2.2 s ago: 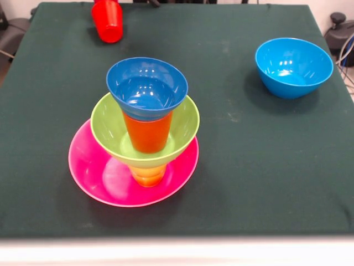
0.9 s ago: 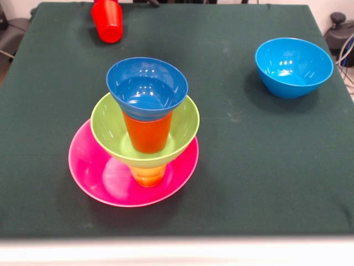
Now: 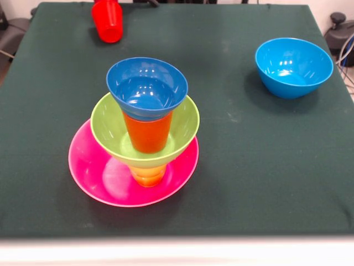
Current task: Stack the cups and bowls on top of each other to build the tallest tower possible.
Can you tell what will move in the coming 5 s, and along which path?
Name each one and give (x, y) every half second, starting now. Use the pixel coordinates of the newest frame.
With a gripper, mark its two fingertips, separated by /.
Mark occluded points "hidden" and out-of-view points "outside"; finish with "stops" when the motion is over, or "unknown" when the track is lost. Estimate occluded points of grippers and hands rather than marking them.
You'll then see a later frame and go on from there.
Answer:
red gripper with black fingers: (147, 2)/(157, 6) (144, 1)/(155, 5) (139, 1)/(151, 4) (129, 1)/(144, 4) (121, 1)/(140, 4) stops

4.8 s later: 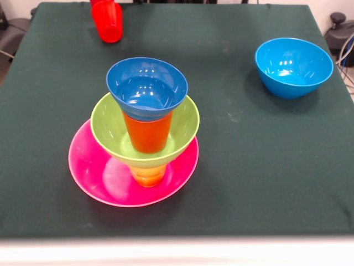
red gripper with black fingers: (119, 1)/(139, 4) (119, 1)/(139, 4) (119, 1)/(139, 4) (119, 1)/(139, 4) (119, 1)/(139, 4) (117, 1)/(137, 4) (116, 1)/(136, 4) (115, 1)/(135, 4) (115, 1)/(134, 3) (111, 3)/(124, 3) (108, 6)/(118, 3)

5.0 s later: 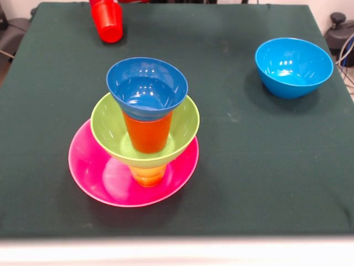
red cup: (108, 21) (108, 21) (108, 21) (108, 21) (108, 21) (108, 21) (108, 21) (108, 21) (108, 21) (102, 24) (97, 24)
red gripper with black fingers: (108, 6)/(118, 3) (108, 6)/(118, 3) (108, 6)/(118, 3) (108, 3)/(123, 2) outside outside outside outside (124, 10)/(144, 5) (124, 29)/(145, 24) (124, 43)/(145, 38)

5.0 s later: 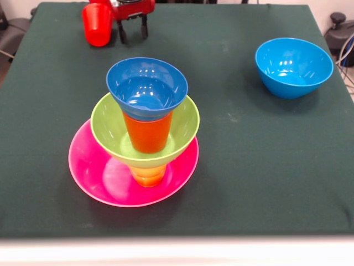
dark pink cup: (102, 4) (102, 4) (102, 4) (102, 4) (102, 4) (102, 4) (100, 5) (96, 6) (96, 6) (90, 8) (88, 9)
red gripper with black fingers: (124, 43)/(145, 38) (129, 35)/(150, 30) (129, 7)/(151, 4) (129, 1)/(151, 0) (122, 10)/(144, 9) (118, 11)/(140, 10) (114, 9)/(135, 8) (109, 8)/(130, 7) (108, 10)/(129, 10) (109, 12)/(130, 12) (106, 16)/(129, 16)

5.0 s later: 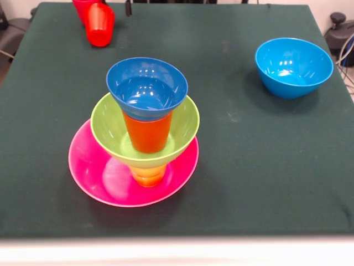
red cup: (100, 24) (100, 28) (97, 34) (94, 41) (92, 47) (90, 52) (88, 53) (79, 47) (64, 44) (79, 59) (83, 68)
red gripper with black fingers: (106, 16)/(129, 16) (104, 19)/(127, 19) (104, 22)/(127, 22) (106, 26)/(130, 24) (107, 32)/(131, 30) (107, 49)/(131, 48) (103, 55)/(126, 57) (84, 41)/(104, 48) (68, 31)/(79, 38) (92, 57)/(100, 60) (93, 57)/(101, 61)

